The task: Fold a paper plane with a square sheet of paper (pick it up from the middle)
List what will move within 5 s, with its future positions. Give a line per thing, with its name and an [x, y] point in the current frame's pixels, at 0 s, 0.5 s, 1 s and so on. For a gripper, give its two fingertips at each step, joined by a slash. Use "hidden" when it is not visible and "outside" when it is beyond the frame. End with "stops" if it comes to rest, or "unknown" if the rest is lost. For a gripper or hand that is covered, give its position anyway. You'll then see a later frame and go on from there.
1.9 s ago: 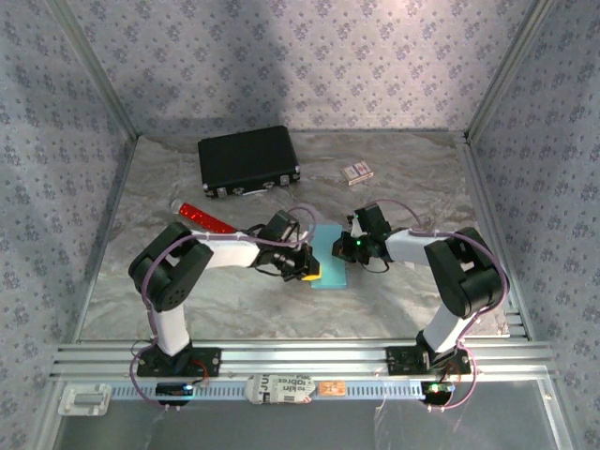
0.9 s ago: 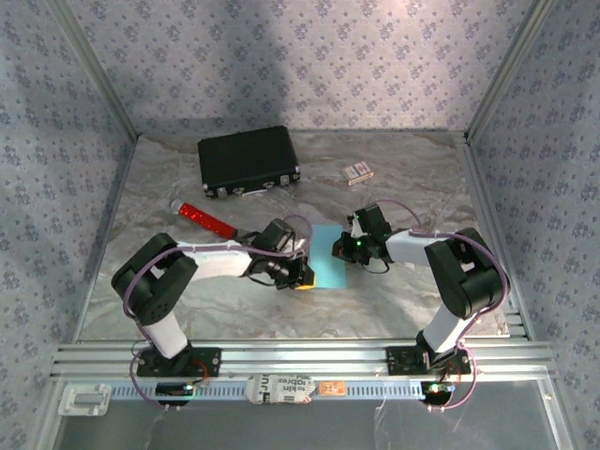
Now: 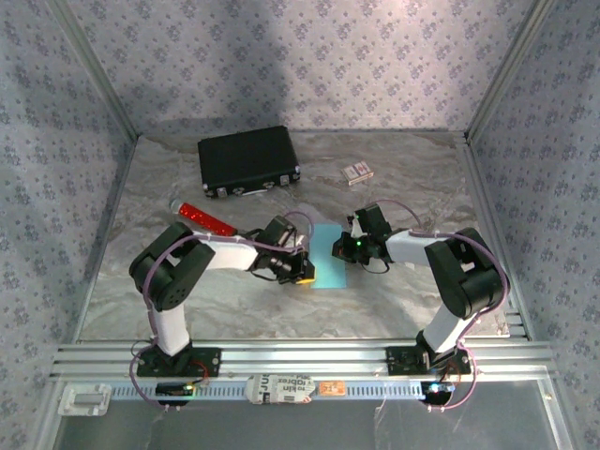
robot's left gripper: [314, 280]/[315, 279] [308, 291]/[310, 291] [316, 255]/[318, 254] [314, 265]/[316, 264] [319, 266]/[320, 265] [316, 271]/[318, 271] [315, 240]/[317, 239] [317, 235]/[319, 235] [316, 234]/[318, 233] [321, 223]/[323, 223] [316, 233]/[317, 232]
robot's right gripper: [334, 253]/[334, 253] [334, 254]/[334, 254] [334, 254]/[334, 254] [334, 254]/[335, 254] [335, 254]/[335, 254] [335, 254]/[335, 254] [335, 254]/[335, 254] [335, 254]/[335, 254] [338, 245]/[343, 247] [346, 258]/[353, 262] [344, 262]/[352, 267]

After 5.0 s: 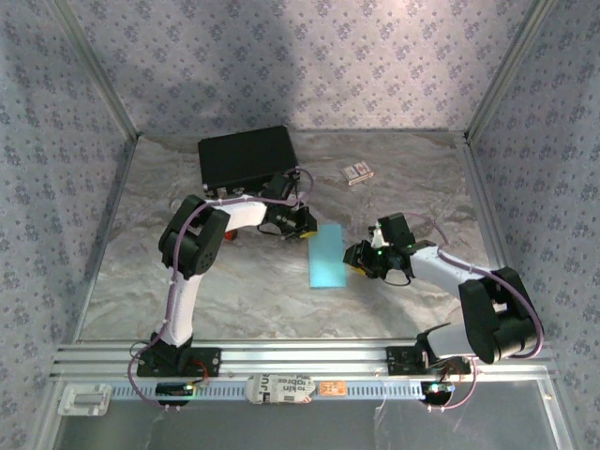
robot's left gripper: [316, 233]/[317, 233] [315, 233]/[317, 232] [315, 233]/[317, 232] [315, 233]/[317, 232] [315, 233]/[317, 232] [315, 233]/[317, 232] [311, 230]/[322, 226] [300, 228]/[311, 225] [309, 255]/[321, 258] [319, 265]/[336, 285] [322, 262]/[337, 284]
robot's right gripper: [344, 261]/[352, 267] [339, 271]/[349, 278] [339, 276]/[347, 282] [337, 276]/[345, 282] [331, 262]/[339, 268] [333, 260]/[338, 265] [335, 256]/[336, 257] [332, 250]/[336, 254] [335, 246]/[338, 249] stops

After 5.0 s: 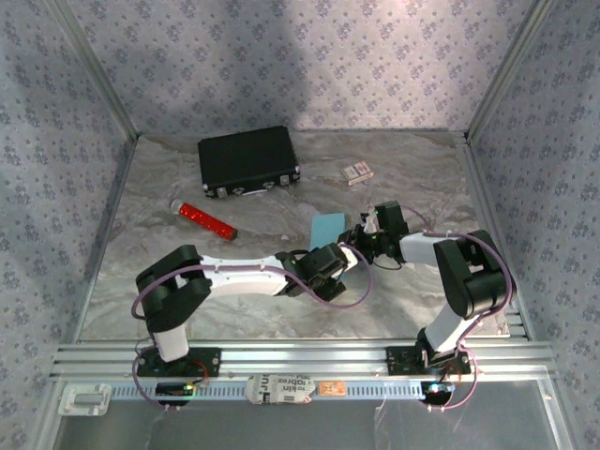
robot's left gripper: [322, 262]/[337, 284] [326, 262]/[337, 278] [331, 267]/[334, 271] [334, 267]/[334, 267] [334, 264]/[334, 264] [331, 262]/[332, 263] [328, 259]/[331, 261] [328, 258]/[331, 259] [329, 258]/[331, 259] [329, 258]/[332, 260] [323, 264]/[330, 267]
robot's right gripper: [334, 246]/[337, 249] [334, 245]/[337, 248] [335, 244]/[338, 248] [347, 241]/[351, 246] [347, 253]/[349, 255] [339, 255]/[341, 256] [338, 254]/[339, 255] [337, 253]/[339, 254] [335, 256]/[337, 258] stops

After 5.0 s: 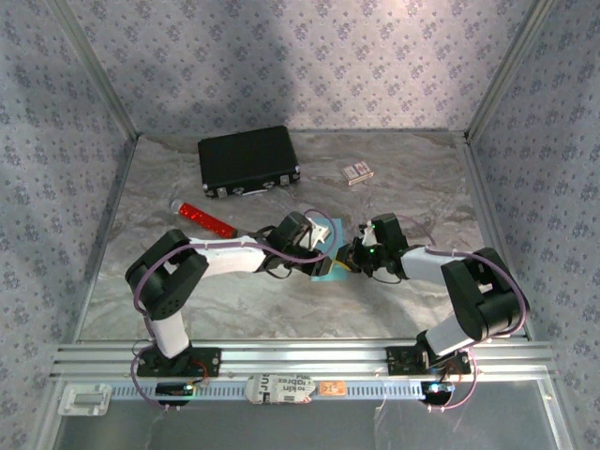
robot's right gripper: [334, 259]/[335, 260] [334, 258]/[335, 259] [334, 258]/[335, 259] [334, 258]/[335, 259] [334, 258]/[335, 259] [335, 258]/[337, 259] [340, 265]/[341, 266] [346, 269]/[347, 270] [344, 263]/[345, 264] stops

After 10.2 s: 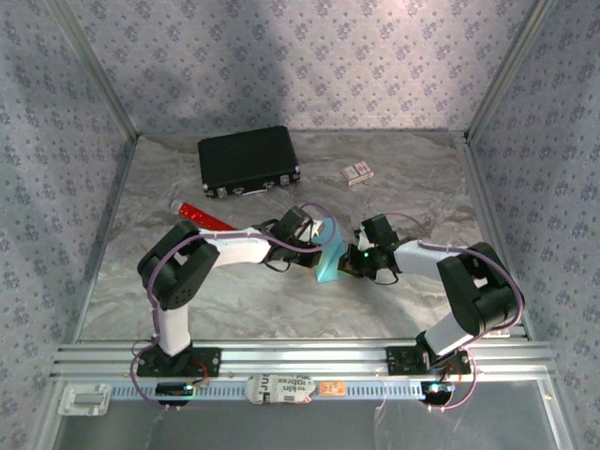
robot's right gripper: [339, 269]/[339, 269] [339, 269]/[339, 269] [339, 269]/[339, 269] [339, 269]/[340, 269] [339, 269]/[340, 269] [339, 269]/[340, 269] [340, 269]/[340, 269] [340, 267]/[341, 267] [331, 252]/[331, 252] [327, 254]/[327, 254] [331, 257]/[331, 257]

